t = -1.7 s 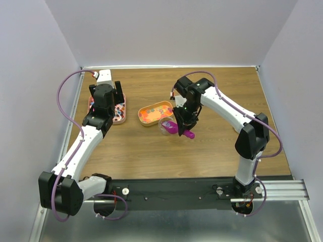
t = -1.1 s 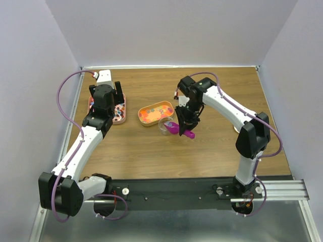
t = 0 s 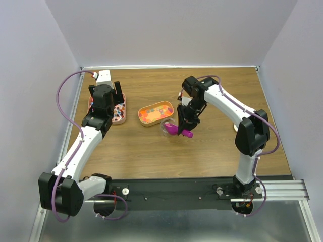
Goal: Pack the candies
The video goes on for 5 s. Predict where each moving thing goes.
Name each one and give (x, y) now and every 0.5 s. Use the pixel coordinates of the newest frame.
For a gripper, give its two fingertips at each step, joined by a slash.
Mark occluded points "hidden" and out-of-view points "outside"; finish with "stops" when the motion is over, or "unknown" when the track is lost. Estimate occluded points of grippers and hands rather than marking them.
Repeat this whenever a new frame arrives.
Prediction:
purple plastic scoop: (176, 130) (177, 131) (178, 132) (180, 131) (179, 129) (176, 121) (172, 112) (171, 114) (169, 114) stops
robot's left gripper: (102, 93)/(117, 91) (102, 93)/(117, 91) (102, 93)/(117, 91) (101, 93)/(117, 91) (102, 93)/(117, 91) (105, 92)/(120, 91) (125, 95)/(138, 97) (142, 105)/(151, 106) (147, 105)/(154, 106) (138, 103)/(145, 103) (144, 103)/(150, 104)
robot's right gripper: (178, 135)/(182, 135) (180, 135)/(183, 136) (180, 136)/(184, 137) (182, 136)/(185, 137) (186, 140)/(189, 140) (185, 129)/(188, 126) (182, 121)/(184, 118) (180, 122)/(182, 119) (179, 124)/(181, 120) stops

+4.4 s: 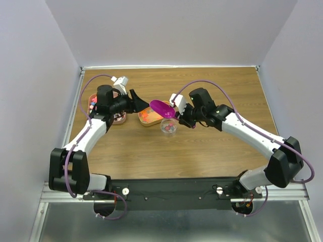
purple plastic scoop: (168, 112) (168, 114) (167, 115) (167, 116) (164, 116) (160, 115) (159, 114) (159, 114) stops
robot's left gripper: (143, 104)/(149, 104) (141, 102)/(147, 102) (151, 108)/(156, 107) (156, 107)/(156, 107) (150, 110)/(150, 110) (148, 109)/(148, 109) (148, 109)/(148, 109) (147, 109)/(147, 109) (145, 107)/(145, 107) (142, 106)/(142, 106) (142, 107)/(142, 107)
robot's right gripper: (179, 122)/(181, 119) (179, 124)/(181, 120) (178, 125)/(179, 121) (178, 125)/(179, 121) (173, 122)/(175, 114) (172, 118)/(174, 111) (172, 118)/(173, 113) (173, 119)/(174, 113) (175, 119)/(177, 113) stops

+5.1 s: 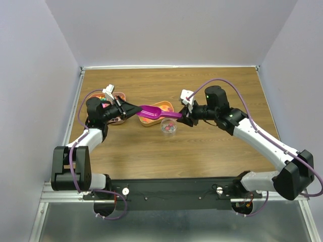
purple plastic scoop: (156, 113) (156, 113) (157, 115) (157, 115) (157, 116) (160, 114) (167, 108) (171, 106) (171, 108) (170, 109) (170, 110)
robot's left gripper: (142, 107)/(142, 107) (142, 107)/(142, 107) (142, 109)/(142, 109) (143, 110)/(143, 110) (143, 111)/(143, 111) (139, 107)/(141, 104) (124, 104)/(130, 101) (133, 114)/(139, 112) (138, 111)/(141, 110) (140, 106)/(144, 106) (137, 111)/(142, 110)
robot's right gripper: (176, 121)/(178, 114) (175, 122)/(177, 116) (176, 121)/(177, 117) (177, 121)/(178, 117) (177, 122)/(178, 118) (179, 120)/(180, 116) (187, 111)/(188, 107) stops

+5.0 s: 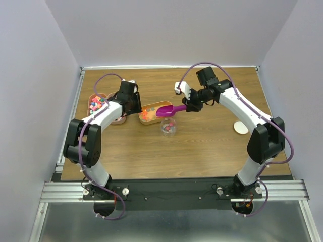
orange oval candy tray: (156, 112) (156, 112) (156, 111) (156, 112) (155, 112) (154, 112) (153, 112) (155, 110) (157, 108) (159, 106) (162, 106)
robot's left gripper: (137, 111)/(142, 110) (139, 111)/(141, 111) (142, 98)/(143, 98) (136, 103)/(141, 102) (140, 110)/(143, 110) (138, 113)/(142, 113) (137, 110)/(140, 109) (135, 114)/(137, 114) (140, 106)/(140, 106) (143, 103)/(143, 103) (145, 104)/(145, 104)

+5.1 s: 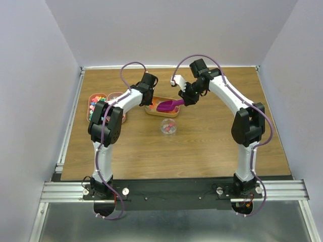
purple plastic scoop: (169, 105) (167, 106) (166, 107) (165, 107) (164, 107) (163, 106) (161, 105) (159, 105) stops
orange oval candy tray: (162, 106) (164, 107) (165, 108) (165, 108) (163, 106) (161, 105) (159, 104) (158, 104) (157, 104) stops
robot's left gripper: (146, 104)/(146, 104) (148, 105)/(148, 105) (150, 106)/(150, 106) (149, 106)/(149, 106) (147, 103)/(147, 103) (146, 101)/(146, 101) (144, 101)/(144, 101) (142, 101)/(142, 101) (141, 101)/(141, 101) (140, 103)/(140, 103) (138, 103)/(138, 103)
robot's right gripper: (185, 105)/(185, 102) (183, 107)/(184, 104) (182, 107)/(182, 104) (181, 110)/(181, 107) (180, 112)/(180, 109) (178, 111)/(179, 108) (176, 111)/(177, 108) stops

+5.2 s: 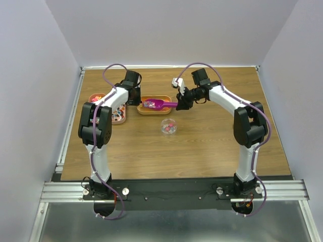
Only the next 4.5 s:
purple plastic scoop: (158, 104) (160, 101) (167, 105) (176, 116) (178, 123) (177, 128) (178, 130) (179, 131) (180, 132) (181, 133)
robot's left gripper: (138, 104)/(138, 104) (137, 104)/(140, 104) (131, 88)/(137, 87) (116, 89)/(125, 88) (101, 91)/(116, 87) (96, 89)/(112, 85) (95, 89)/(112, 85) stops
robot's right gripper: (176, 109)/(177, 106) (178, 105)/(179, 102) (186, 114)/(187, 111) (196, 126)/(198, 124) (195, 135)/(197, 133) (193, 139)/(196, 137) (192, 140)/(195, 138) stops

